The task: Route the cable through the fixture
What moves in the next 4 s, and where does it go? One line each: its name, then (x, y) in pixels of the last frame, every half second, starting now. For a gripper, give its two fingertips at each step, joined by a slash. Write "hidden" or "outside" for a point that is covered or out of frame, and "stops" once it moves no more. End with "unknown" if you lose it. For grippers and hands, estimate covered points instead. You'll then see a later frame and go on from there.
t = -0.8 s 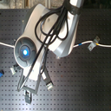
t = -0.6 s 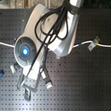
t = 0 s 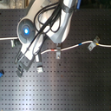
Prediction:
white cable with colored markers: (52, 50) (51, 50) (50, 51) (49, 51) (49, 51) stops
robot's right gripper: (40, 42)/(41, 41) (38, 41)/(39, 40) (34, 41)/(35, 40) (32, 39)/(33, 39) (33, 38)/(34, 38) (38, 39)/(39, 40) (38, 39)/(38, 39) (36, 38)/(37, 38) (33, 34)/(33, 34)

